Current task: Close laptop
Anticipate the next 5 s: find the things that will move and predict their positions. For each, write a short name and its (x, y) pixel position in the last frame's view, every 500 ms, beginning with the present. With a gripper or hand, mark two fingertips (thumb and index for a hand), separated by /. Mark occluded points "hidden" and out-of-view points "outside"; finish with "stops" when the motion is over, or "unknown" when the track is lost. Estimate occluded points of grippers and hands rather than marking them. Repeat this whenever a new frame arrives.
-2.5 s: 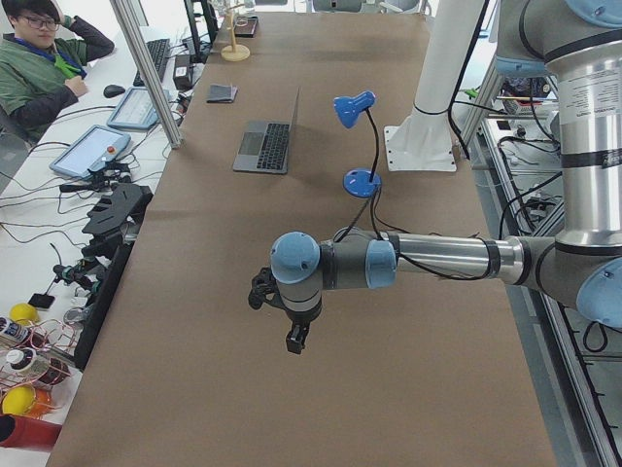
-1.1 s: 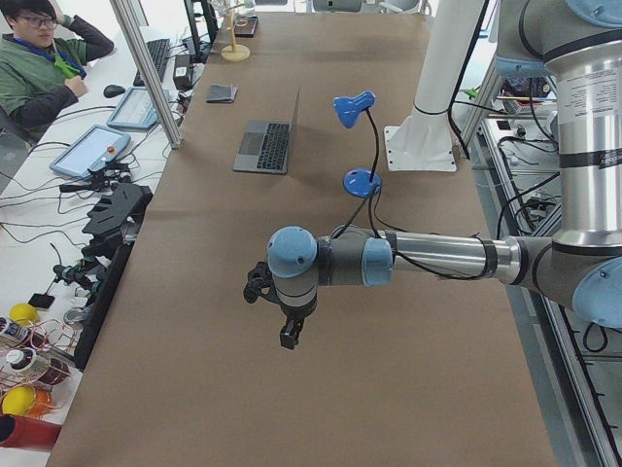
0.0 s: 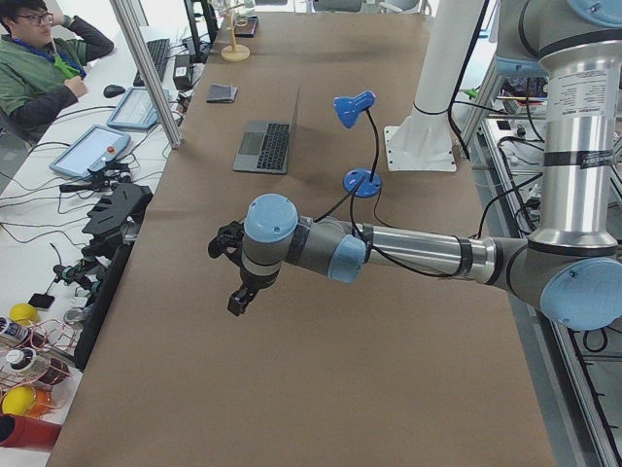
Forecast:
green-handled reacher stick: (54, 41) (54, 40) (54, 39) (54, 38) (54, 35) (54, 32) (63, 15) hidden hidden hidden hidden
hand on the right: (53, 17)/(48, 10) (52, 17)/(46, 10) (50, 18)/(45, 11) (50, 18)/(44, 11) (50, 17)/(43, 11) (50, 16)/(41, 10) (67, 8)/(60, 3) (72, 4)/(67, 0) (65, 3)/(61, 0) stops
robot's left gripper: (241, 309)/(265, 282) (233, 305)/(257, 277) (231, 274)/(255, 250) (253, 230)/(259, 220) (280, 188)/(280, 188) (294, 161)/(294, 161) (305, 140)/(305, 140) (309, 133)/(309, 133) (307, 133)/(307, 133) (307, 132)/(307, 132) (300, 130)/(300, 130)
robot's right gripper: (318, 5)/outside (317, 5)/outside (316, 9)/(313, 6) (314, 15)/(314, 15) (315, 31)/(315, 31) (320, 49)/(320, 49) (324, 73)/(324, 73) (324, 88)/(324, 88) (310, 91)/(310, 91) (302, 92)/(302, 92) (301, 93)/(301, 93)

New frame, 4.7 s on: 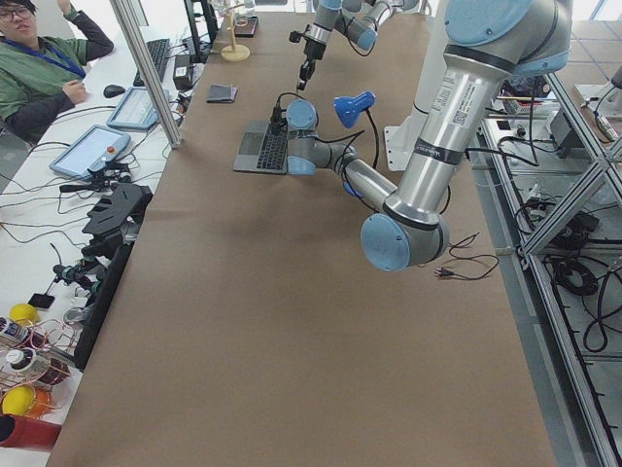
green-handled reacher stick: hidden hidden hidden hidden hidden hidden (69, 4) (78, 15) (85, 21) stops
hand on the left: (76, 80)/(84, 84) (76, 80)/(84, 84) (76, 81)/(84, 84) (76, 81)/(84, 84) (77, 81)/(84, 85) (77, 81)/(84, 85) (77, 82)/(84, 85) (77, 81)/(84, 84) (76, 75)/(84, 79) (74, 70)/(84, 75) (72, 67)/(82, 71)
hand on the right: (62, 3)/(58, 0) (60, 4)/(57, 0) (59, 5)/(55, 0) (59, 4)/(55, 0) (60, 4)/(56, 0) (63, 8)/(64, 4) (66, 14)/(73, 10) (74, 30)/(83, 26) (74, 42)/(84, 38) stops
robot's left gripper: (305, 132)/(305, 132) (295, 129)/(295, 129) (282, 129)/(282, 129) (268, 131)/(268, 131) (251, 138)/(251, 138) (241, 150)/(241, 150) (240, 157)/(240, 157) (246, 139)/(246, 139) (259, 146)/(259, 146) (244, 193)/(253, 174) (228, 246)/(246, 223)
robot's right gripper: (302, 92)/(302, 92) (300, 93)/(300, 93) (295, 95)/(295, 95) (285, 97)/(285, 97) (274, 103)/(274, 103) (267, 112)/(267, 112) (266, 113)/(266, 113) (261, 103)/(261, 103) (265, 76)/(266, 75) (281, 54)/(284, 44) (302, 29)/(301, 17)

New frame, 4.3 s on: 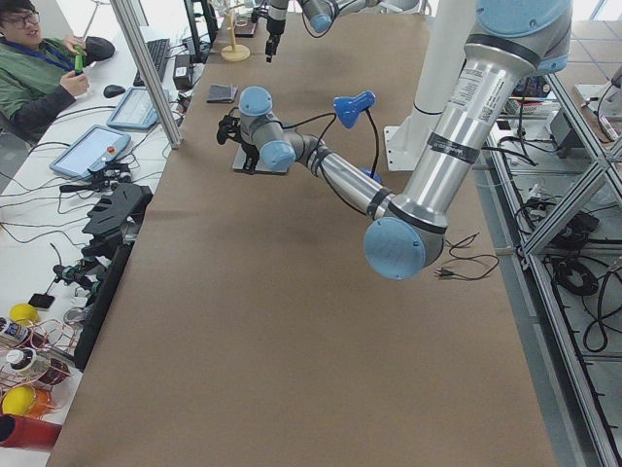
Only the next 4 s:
green-handled reacher stick: (89, 24) (85, 23) (81, 21) (77, 19) (75, 19) (73, 20) (75, 23) stops
hand on the left: (75, 71)/(85, 76) (73, 68)/(82, 72) (71, 65)/(80, 69) (70, 63)/(79, 66) (69, 64)/(77, 67) (67, 66)/(76, 69) (64, 70)/(72, 74) (61, 74)/(68, 78) (58, 76)/(64, 79)
hand on the right: (74, 50)/(85, 45) (73, 48)/(82, 43) (72, 45)/(80, 41) (71, 43)/(78, 38) (70, 39)/(76, 32) (73, 33)/(78, 24) (87, 20)/(91, 13) (102, 8)/(104, 2) (104, 4)/(107, 0)
robot's left gripper: (251, 172)/(256, 160) (233, 226)/(249, 204) (226, 277)/(247, 253) (240, 342)/(257, 309) (260, 358)/(274, 323) (266, 356)/(280, 322) (273, 362)/(286, 327) stops
robot's right gripper: (271, 64)/(274, 58) (295, 38)/(296, 26) (312, 19)/(310, 7) (327, 11)/(324, 0) stops

